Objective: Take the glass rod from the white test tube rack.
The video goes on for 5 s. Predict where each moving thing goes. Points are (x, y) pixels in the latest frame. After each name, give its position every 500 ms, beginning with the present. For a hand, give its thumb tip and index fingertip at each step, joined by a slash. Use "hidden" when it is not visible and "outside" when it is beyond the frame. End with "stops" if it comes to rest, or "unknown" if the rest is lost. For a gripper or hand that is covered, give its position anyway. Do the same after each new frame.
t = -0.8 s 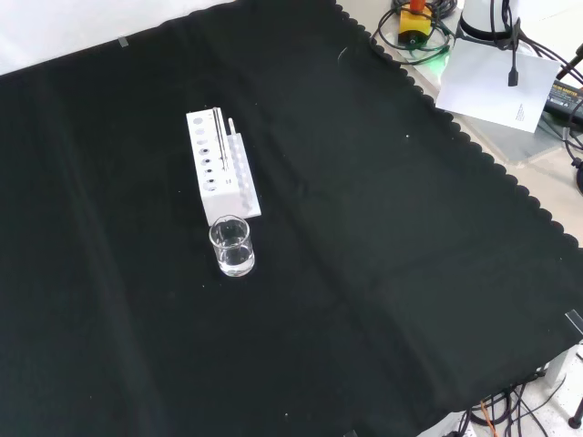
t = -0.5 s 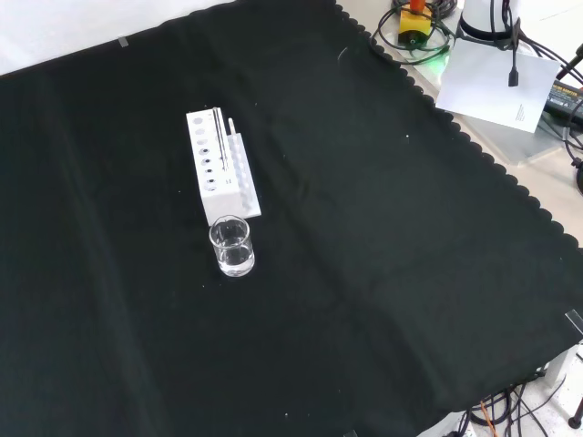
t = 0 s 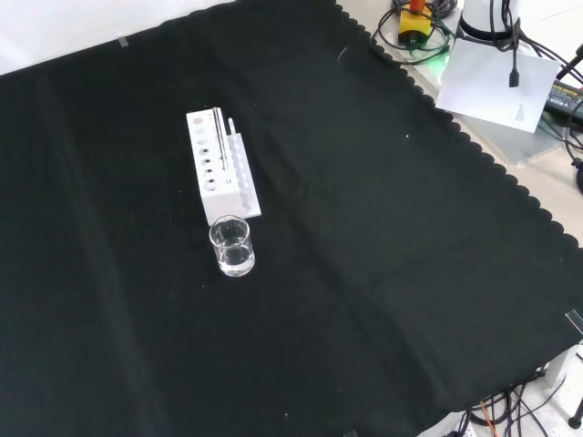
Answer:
white robot hand: outside outside outside (181, 25)/(254, 41) (166, 53)/(235, 64) (164, 85)/(229, 92) (166, 111)/(227, 112) (173, 121)/(229, 119) (185, 126)/(228, 122) (200, 129)/(224, 124) (198, 130)/(223, 125)

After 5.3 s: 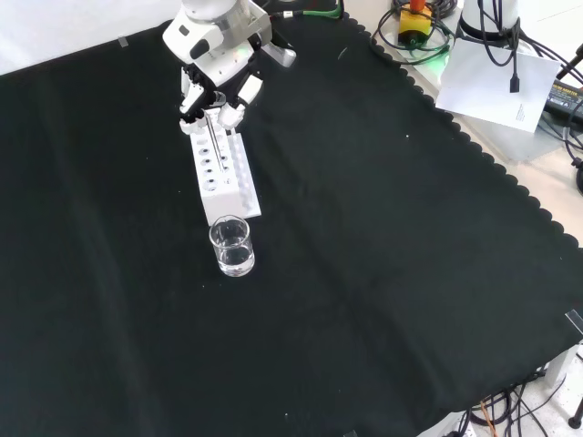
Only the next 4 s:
glass rod: (218, 156) (220, 155) (222, 154) (221, 154) (221, 154) (220, 142) (219, 130) (219, 112) (220, 98)
white robot hand: (189, 130)/(225, 125) (197, 131)/(226, 126) (206, 132)/(227, 127) (208, 131)/(223, 127) (210, 136)/(224, 131) (207, 119)/(222, 114) (204, 102)/(220, 96) (208, 75)/(224, 71) (210, 53)/(227, 50)

